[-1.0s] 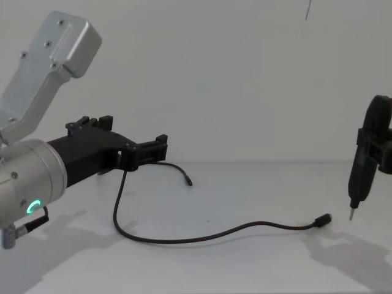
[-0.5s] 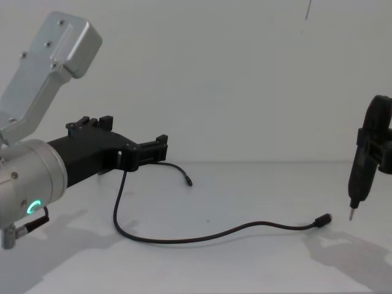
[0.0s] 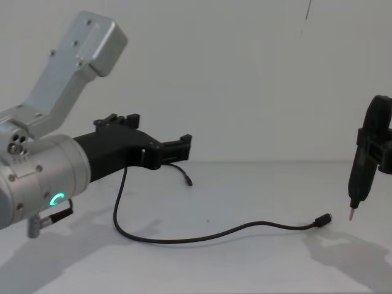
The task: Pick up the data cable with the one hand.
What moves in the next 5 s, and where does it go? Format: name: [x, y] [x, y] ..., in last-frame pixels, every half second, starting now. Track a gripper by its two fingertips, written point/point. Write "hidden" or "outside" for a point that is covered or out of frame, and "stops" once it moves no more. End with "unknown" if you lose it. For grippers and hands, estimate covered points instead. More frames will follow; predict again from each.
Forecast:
black data cable: [178, 241] [178, 241] [178, 241] [178, 241] [178, 241] [178, 241] [178, 241] [178, 241] [178, 241] [180, 230] [183, 203]
left gripper: [135, 119]/[187, 140] [187, 123]/[234, 148] [213, 146]/[254, 172] [238, 169]/[274, 196] [251, 185]/[284, 212] [256, 197]/[288, 227] [253, 204]/[284, 234] [253, 213]/[275, 235] [257, 221]/[265, 229] [261, 202]/[266, 208] [264, 170]/[268, 176]

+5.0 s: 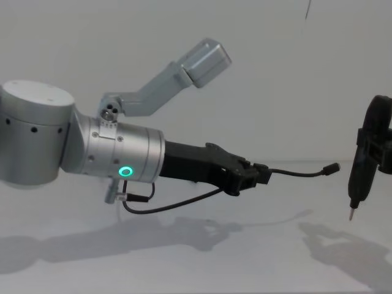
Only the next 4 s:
black data cable: [183, 203] [167, 204] [153, 213] [149, 217] [146, 219] stops
black test pen: [369, 153] [369, 153] [369, 151] [368, 141] [365, 123] [360, 119] [355, 126] [351, 123] [349, 125]
left gripper: [264, 170]/[268, 176] [249, 173]/[253, 180] [236, 183]/[239, 191] [232, 187]/[235, 195] [230, 190]/[233, 198] stops
right gripper: [361, 138]/[372, 134] [361, 138]/[372, 134] [361, 136]/[372, 132] [360, 126]/[371, 123] [358, 109]/[369, 105] [353, 104]/[364, 101] [349, 110]/[360, 107] [345, 107]/[356, 104] [343, 109]/[354, 107]

